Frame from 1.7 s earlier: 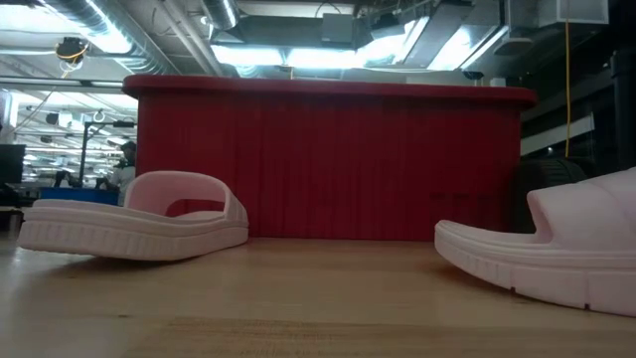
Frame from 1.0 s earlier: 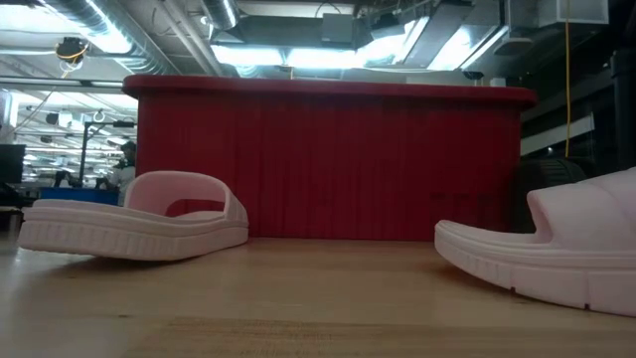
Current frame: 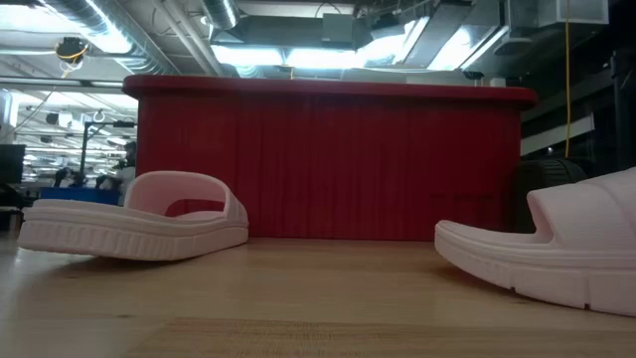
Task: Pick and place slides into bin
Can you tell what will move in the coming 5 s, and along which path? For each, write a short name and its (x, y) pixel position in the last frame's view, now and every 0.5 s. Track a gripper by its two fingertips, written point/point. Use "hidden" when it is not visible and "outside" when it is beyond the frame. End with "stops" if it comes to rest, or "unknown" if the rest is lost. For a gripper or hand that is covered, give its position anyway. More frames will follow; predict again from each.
black slide sandal: (564, 199) (564, 199) (564, 199) (564, 199) (569, 194) (574, 189) (571, 166) (560, 113) (542, 55) (509, 19) (471, 10)
pink slide sandal: (568, 247) (568, 247) (568, 247) (568, 247) (568, 247) (568, 247) (586, 255) (612, 266) stops
robot's right gripper: (623, 210)/(623, 210) (610, 222)/(610, 222) (620, 226)/(623, 227) (597, 218)/(609, 219) (578, 215)/(594, 215) (585, 216)/(587, 216) (602, 185)/(603, 185) (588, 107)/(589, 108) (553, 52)/(554, 53) (487, 8)/(487, 8) outside

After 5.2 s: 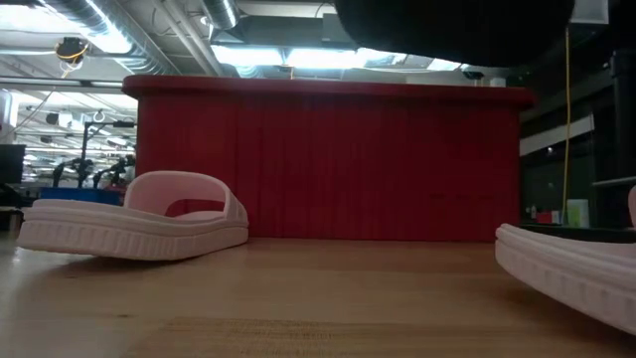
black slide sandal: (453, 10) (413, 10) (402, 8) (401, 8) (402, 7) (403, 5) (405, 3) (406, 3) (407, 5) (408, 7) (396, 8)

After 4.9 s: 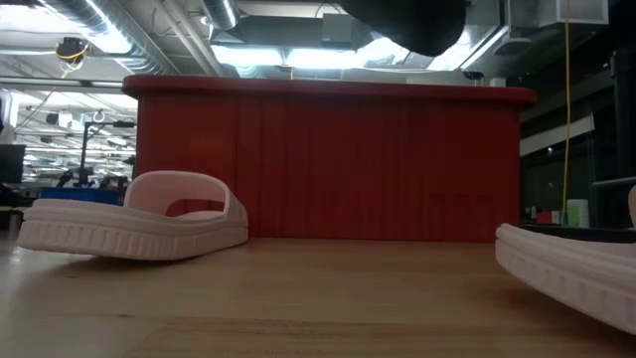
black slide sandal: (402, 9) (368, 5) (333, 2) (336, 2) (338, 2) (335, 2) (332, 2) hidden hidden (296, 2) (295, 12)
robot's right gripper: outside outside outside outside outside outside outside outside outside outside (520, 2)/(520, 2)

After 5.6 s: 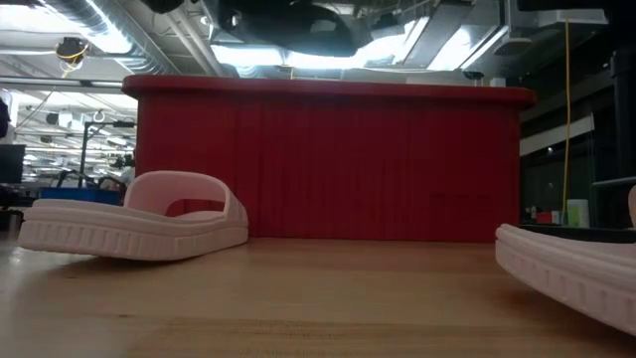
black slide sandal: (294, 25) (295, 41) (296, 58) (288, 72) (285, 81) (284, 90) hidden hidden hidden hidden hidden
robot's left gripper: (294, 17)/(294, 17) (288, 26)/(288, 26) (287, 53)/(287, 53) (276, 62)/(276, 62) (277, 76)/(278, 76) (278, 78)/(279, 78) (276, 86)/(276, 86) (274, 100)/(274, 100) (272, 123)/(272, 123) (272, 142)/(272, 142) (270, 148)/(271, 148)
robot's right gripper: outside/(522, 0) (504, 7)/(504, 8) (503, 17)/(503, 17) (502, 19)/(502, 20) (491, 30)/(491, 30) (494, 58)/(494, 58) stops

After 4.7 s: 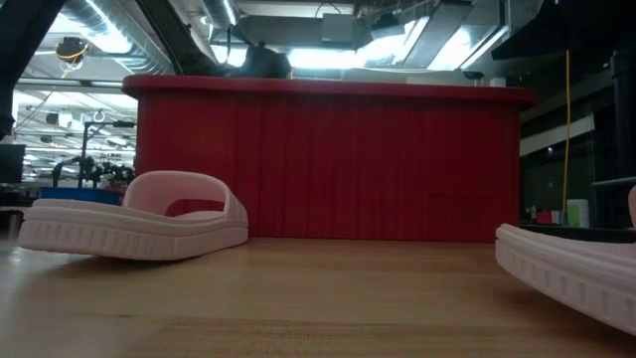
robot's left gripper: (272, 146)/(272, 146) (270, 148)/(270, 148) (268, 151)/(268, 151) (266, 157)/(266, 157) (267, 159)/(267, 159) (279, 146)/(279, 146) (277, 145)/(277, 145) (273, 150)/(273, 150) (284, 174)/(284, 174) stops

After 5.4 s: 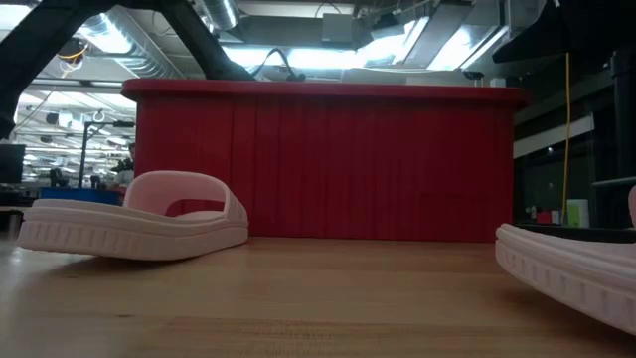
robot's left gripper: (280, 176)/(286, 176) (277, 177)/(287, 178) (282, 168)/(292, 170) (281, 168)/(290, 171) (278, 165)/(287, 169) (278, 145)/(286, 148) (295, 123)/(303, 123) (309, 53)/(315, 50) outside outside outside
robot's right gripper: (495, 57)/(496, 57) (496, 58)/(496, 58) (495, 58)/(496, 58) (496, 59)/(496, 59) (496, 59)/(496, 59) (496, 59)/(496, 59) (496, 59)/(496, 59) (496, 59)/(496, 59) (497, 62)/(497, 62) (481, 37)/(481, 37) (471, 30)/(471, 30)

